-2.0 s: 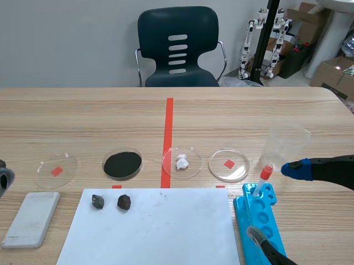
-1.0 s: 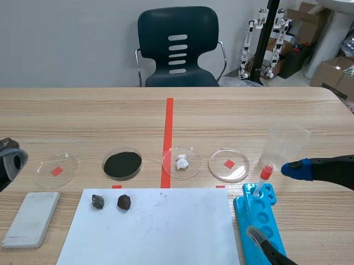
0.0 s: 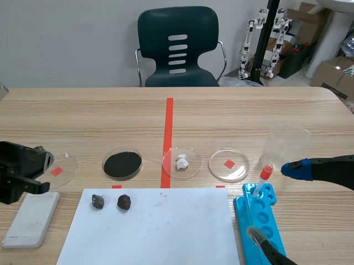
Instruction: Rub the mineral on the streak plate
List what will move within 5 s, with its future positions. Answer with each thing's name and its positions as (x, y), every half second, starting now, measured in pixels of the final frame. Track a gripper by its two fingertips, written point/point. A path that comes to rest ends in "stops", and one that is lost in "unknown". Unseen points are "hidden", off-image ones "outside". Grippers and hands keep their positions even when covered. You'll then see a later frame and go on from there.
robot's left gripper: (37, 156)/(45, 157) (39, 190)/(47, 190) (33, 191)/(40, 191) (28, 196)/(36, 196) (31, 198)/(38, 198) (35, 199)/(42, 198) (47, 200)/(54, 199) (20, 200)/(28, 201) (45, 199)/(52, 199) (32, 199)/(39, 199) (37, 199)/(44, 198)

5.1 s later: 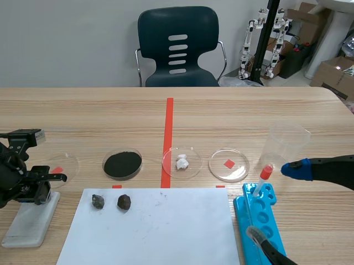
dark brown mineral rock: hidden hidden hidden hidden hidden hidden hidden hidden hidden (53, 144) (77, 160)
robot's left gripper: (38, 199)/(45, 199) (43, 197)/(50, 197) (34, 198)/(41, 197) (19, 200)/(27, 200) (48, 198)/(55, 197) (27, 195)/(35, 195) outside/(6, 202) (7, 186)/(15, 187) (9, 156)/(18, 156) (54, 147)/(62, 149) (77, 161)/(84, 166)

